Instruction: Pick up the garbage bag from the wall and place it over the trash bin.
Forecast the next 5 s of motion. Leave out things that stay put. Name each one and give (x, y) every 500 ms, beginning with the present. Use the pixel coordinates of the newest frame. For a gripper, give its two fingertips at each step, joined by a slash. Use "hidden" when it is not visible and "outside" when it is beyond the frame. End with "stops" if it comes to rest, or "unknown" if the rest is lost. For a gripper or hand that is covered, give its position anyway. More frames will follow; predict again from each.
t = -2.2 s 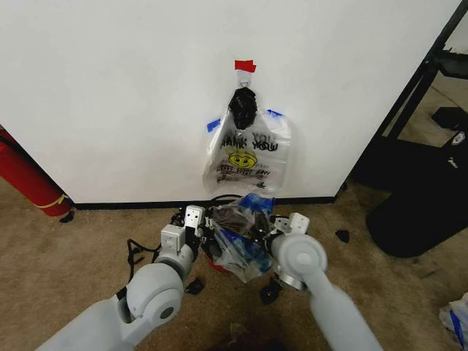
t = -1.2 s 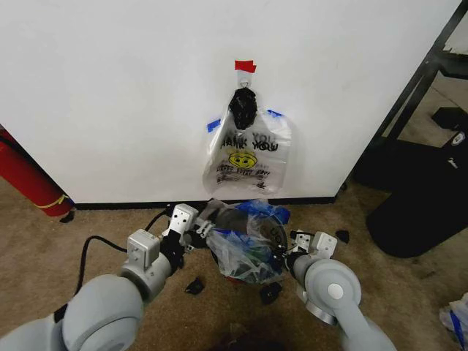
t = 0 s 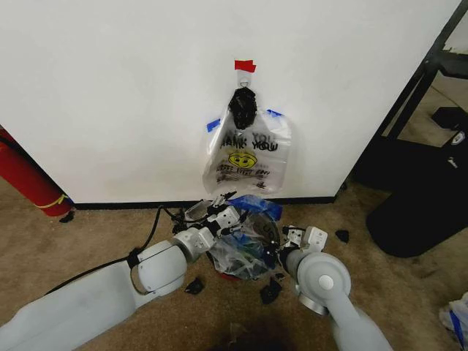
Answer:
clear plastic bag with blue tape: (241, 237) (240, 236) (239, 237) (240, 240) (239, 249) (241, 245) (250, 245) (258, 243) (260, 241) (262, 239) (263, 237)
red trash bin with black rim: (240, 241) (239, 242) (239, 245) (240, 248) (243, 252) (246, 249) (252, 248) (258, 245) (260, 243) (261, 241) (263, 238)
robot's left gripper: (234, 193)/(247, 211) (240, 198)/(244, 203) (244, 195)/(244, 195) (225, 184)/(226, 184) (203, 207)/(203, 207) (181, 190)/(188, 196) (215, 208)/(237, 227) (251, 221)/(272, 239) (250, 231)/(262, 243) (252, 242)/(252, 242) (251, 241)/(251, 241)
robot's right gripper: (270, 245)/(270, 245) (268, 245)/(268, 245) (268, 246)/(268, 246) (270, 249)/(270, 249) (274, 249)/(274, 249) (276, 250)/(276, 250) (283, 247)/(283, 247) (291, 245)/(291, 245) (291, 241)/(291, 241) (291, 239)/(291, 239) (293, 237)/(293, 237)

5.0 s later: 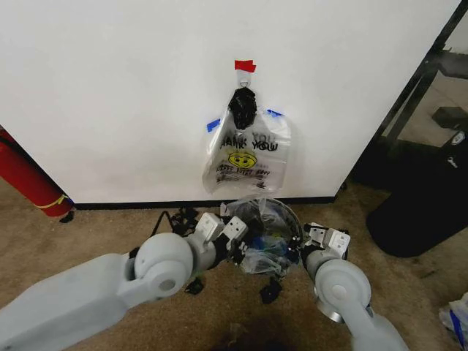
clear plastic bag with blue tape: (263, 237) (268, 236) (272, 238) (277, 239) (277, 234) (278, 230) (274, 231) stops
red trash bin with black rim: (263, 238) (269, 234) (275, 233) (282, 234) (282, 229) (281, 225) (278, 226) stops
robot's left gripper: (251, 241)/(251, 241) (244, 271)/(244, 271) (240, 267)/(240, 267) (228, 259)/(237, 266) (212, 223)/(237, 224) (226, 210)/(248, 199) (237, 201)/(255, 190) (242, 196)/(249, 192) (244, 195)/(244, 195) (239, 200)/(239, 200) (222, 193)/(230, 191)
robot's right gripper: (293, 237)/(293, 237) (299, 234)/(299, 234) (302, 234)/(302, 234) (310, 238)/(310, 238) (310, 234)/(310, 234) (310, 232)/(310, 232) (307, 230)/(307, 230) stops

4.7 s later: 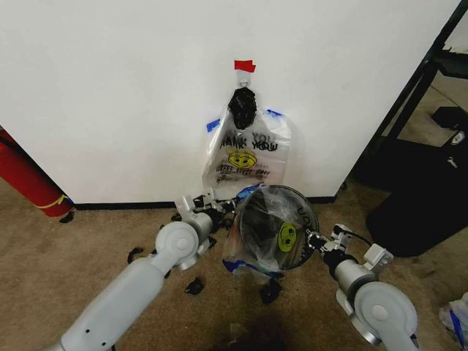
clear plastic bag with blue tape: (271, 233) (273, 232) (283, 225) (288, 221) (284, 221) (279, 223) (275, 225) (271, 227) (267, 230) (272, 234) (271, 242)
red trash bin with black rim: (276, 228) (279, 226) (285, 223) (288, 221) (284, 221) (279, 223) (275, 226) (272, 228) (270, 230) (275, 232) (275, 238)
robot's left gripper: (236, 197)/(237, 197) (216, 193)/(228, 190) (241, 211)/(248, 212) (272, 231)/(272, 231) (283, 226)/(283, 226) (268, 223)/(268, 223) (270, 221)/(270, 221) (267, 223)/(267, 223) (267, 223)/(267, 223) (285, 226)/(285, 226) (271, 187)/(271, 188)
robot's right gripper: (305, 226)/(305, 226) (306, 228)/(306, 228) (309, 229)/(309, 229) (318, 225)/(318, 225) (315, 224)/(315, 224) (313, 225)/(313, 225) (306, 226)/(306, 226) (302, 226)/(302, 226) (300, 228)/(300, 228) (307, 234)/(307, 234) (311, 240)/(311, 240)

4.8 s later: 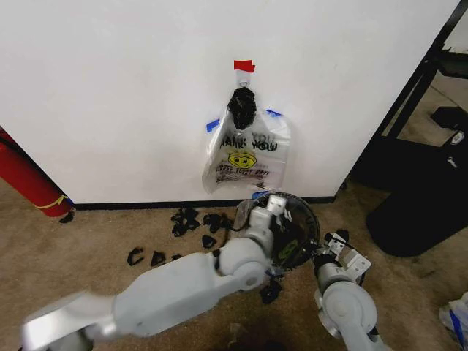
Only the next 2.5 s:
clear plastic bag with blue tape: (275, 235) (265, 253) (251, 257) stops
red trash bin with black rim: (279, 233) (270, 247) (257, 250) (251, 252) stops
robot's left gripper: (287, 202)/(288, 202) (221, 176)/(222, 176) (143, 211)/(146, 210) (126, 218)/(148, 215) (120, 219)/(156, 214) (122, 225)/(159, 220)
robot's right gripper: (309, 236)/(309, 236) (301, 246)/(301, 246) (281, 241)/(281, 241) (282, 244)/(277, 242) (288, 245)/(271, 238) (351, 201)/(320, 196)

